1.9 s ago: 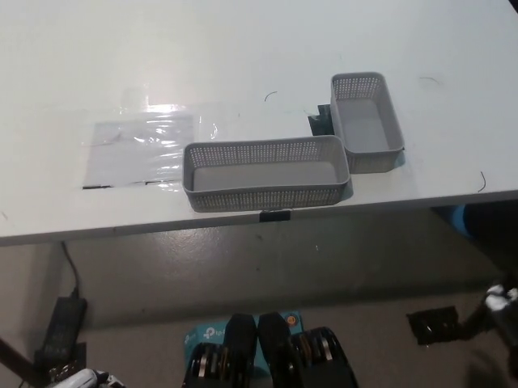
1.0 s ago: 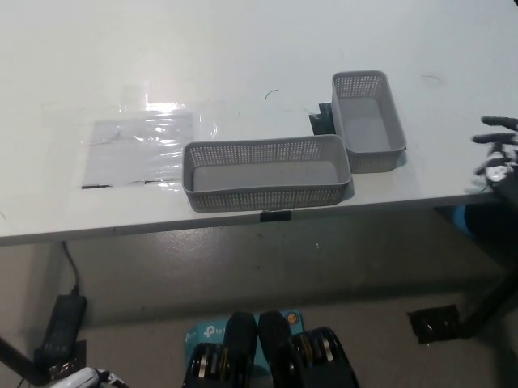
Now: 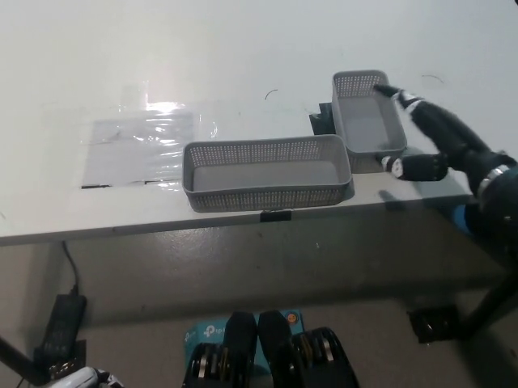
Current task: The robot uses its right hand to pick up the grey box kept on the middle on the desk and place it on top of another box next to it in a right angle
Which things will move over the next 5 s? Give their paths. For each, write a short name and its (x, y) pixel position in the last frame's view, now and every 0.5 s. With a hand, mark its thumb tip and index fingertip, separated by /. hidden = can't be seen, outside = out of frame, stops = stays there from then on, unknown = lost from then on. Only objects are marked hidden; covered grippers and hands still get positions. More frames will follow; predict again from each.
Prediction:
grey perforated plastic box: (367, 121) (367, 121) (367, 121) (367, 121) (367, 121) (361, 122) (358, 123) (363, 118) (364, 114) (368, 110) (369, 86)
left hand: outside outside outside outside (119, 383)/(124, 383) (117, 377)/(120, 380) (115, 372)/(117, 377) (115, 370)/(118, 376) (116, 375)/(119, 378) (114, 384)/(119, 383) (114, 386)/(120, 386)
right hand: (378, 158)/(374, 86) (365, 167)/(349, 112) (398, 159)/(381, 114) (371, 158)/(350, 114) (370, 162)/(346, 120) (379, 173)/(354, 133) (374, 175)/(353, 146) (376, 172)/(360, 152) (373, 170)/(360, 153) (372, 163)/(363, 147) (374, 143)/(365, 123)

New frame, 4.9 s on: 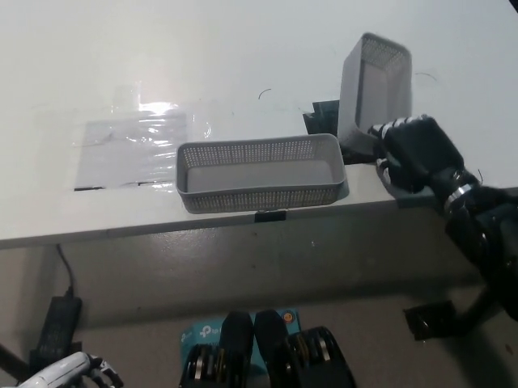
grey perforated plastic box: (375, 97) (347, 40) (290, 56) (281, 77) (282, 88) (276, 107) (282, 130) (280, 141) (288, 142) (307, 138) (308, 138)
left hand: (114, 386)/(121, 386) (113, 386)/(119, 385) (112, 383)/(118, 382) (112, 380)/(117, 380) (108, 371)/(114, 370) (107, 363)/(115, 363) (105, 356)/(115, 357) (104, 355)/(115, 357) (104, 354)/(114, 356) (103, 356)/(114, 359) (103, 358)/(114, 360)
right hand: (378, 152)/(370, 133) (359, 109)/(345, 82) (309, 123)/(295, 103) (302, 141)/(287, 122) (305, 150)/(288, 131) (297, 166)/(278, 145) (297, 183)/(281, 162) (291, 194)/(276, 173) (291, 196)/(265, 166) (317, 205)/(270, 144) (315, 203)/(269, 143)

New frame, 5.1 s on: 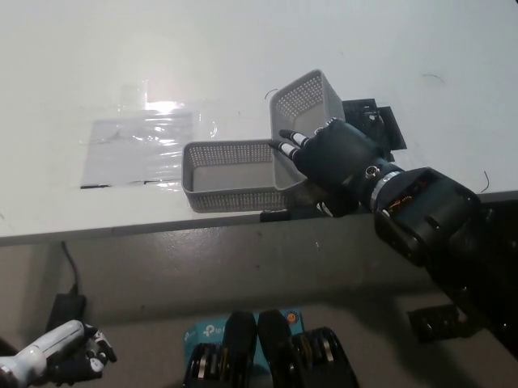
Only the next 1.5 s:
grey perforated plastic box: (308, 138) (285, 142) (264, 146) (264, 146)
right hand: (314, 202)/(269, 143) (314, 203)/(273, 137) (326, 205)/(293, 136) (326, 194)/(292, 130)

